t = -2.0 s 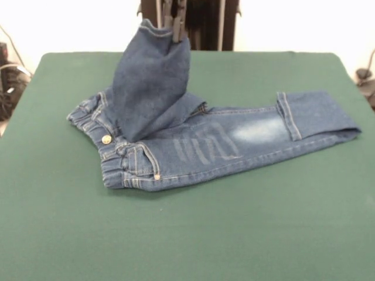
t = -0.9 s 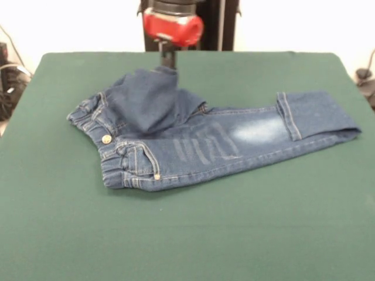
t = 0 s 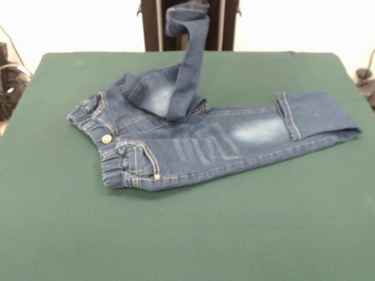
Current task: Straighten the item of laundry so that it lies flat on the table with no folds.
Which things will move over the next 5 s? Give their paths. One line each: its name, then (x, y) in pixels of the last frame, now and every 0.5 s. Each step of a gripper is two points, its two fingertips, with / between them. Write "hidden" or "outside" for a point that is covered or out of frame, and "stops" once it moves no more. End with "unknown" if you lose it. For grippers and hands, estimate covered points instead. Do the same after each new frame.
blue denim jeans: (199, 122) (200, 122) (201, 120) (201, 117) (200, 115) (201, 115) (202, 115) (204, 115) (206, 115) (204, 117) (202, 119)
red and black robot gripper: (194, 10)/(200, 12) (213, 22)/(220, 24) (232, 34)/(239, 36) (243, 30)/(249, 32) (251, 26)/(257, 28) (260, 25)/(266, 26) (274, 26)/(279, 29) (287, 20)/(292, 23) (295, 14)/(304, 19) (286, 16)/(306, 23) (263, 20)/(282, 28)

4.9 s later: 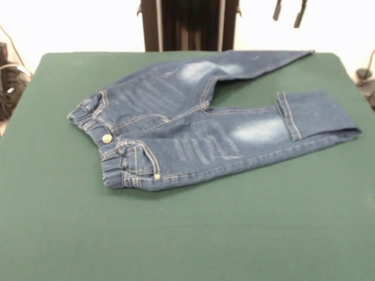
red and black robot gripper: (275, 20)/(296, 28) (215, 20)/(228, 30) (163, 21)/(175, 32) (154, 35)/(171, 45) (146, 53)/(165, 61) (135, 87)/(154, 96) (128, 108)/(146, 118) (118, 119)/(134, 129) (111, 124)/(127, 135) (110, 127)/(126, 137) (109, 128)/(125, 139)

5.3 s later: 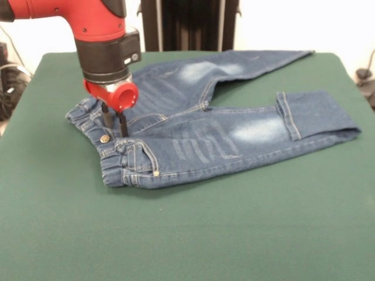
blue denim jeans: (201, 119) (200, 120) (200, 120) (200, 120) (200, 121) (199, 121) (198, 121) (192, 123) (186, 125) (181, 127) (175, 129)
red and black robot gripper: (109, 128)/(125, 139) (108, 131)/(124, 140) (108, 131)/(124, 140) (108, 131)/(123, 140) (107, 132)/(122, 140) (106, 132)/(122, 141) (104, 133)/(120, 142) (95, 137)/(112, 146) (88, 141)/(104, 150) (83, 145)/(98, 154) (75, 148)/(91, 158)

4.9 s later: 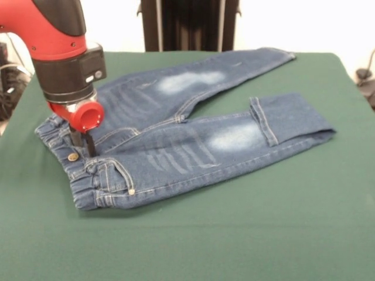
blue denim jeans: (177, 128) (166, 131) (147, 135) (137, 138) stops
red and black robot gripper: (78, 147)/(93, 157) (65, 152)/(82, 162) (42, 160)/(61, 170) (29, 164)/(46, 174) (30, 168)/(36, 173) (33, 163)/(40, 168) (36, 154)/(54, 163) (44, 148)/(68, 161) (53, 146)/(77, 158) (90, 140)/(115, 151) (128, 138)/(154, 149)

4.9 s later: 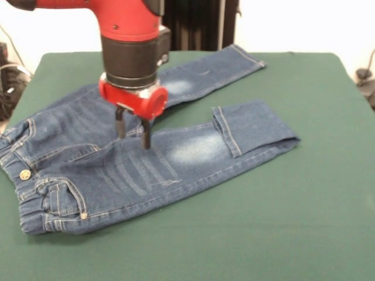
red and black robot gripper: (121, 138)/(146, 149) (157, 140)/(183, 151) (187, 141)/(212, 153) (202, 144)/(227, 157) (206, 146)/(231, 158) (210, 143)/(235, 155) (216, 136)/(241, 148) (222, 131)/(247, 143) (233, 135)/(258, 145) (236, 136)/(258, 144) (247, 140)/(255, 143)

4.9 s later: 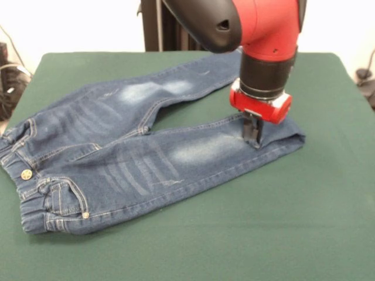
red and black robot gripper: (247, 140)/(255, 143) (248, 140)/(256, 143) (249, 139)/(257, 142) (263, 136)/(271, 139) (278, 133)/(285, 136) (286, 128)/(294, 130) (295, 120)/(303, 122) (312, 114)/(319, 116) (316, 113)/(323, 115) (316, 112)/(323, 115) (318, 106)/(325, 109)

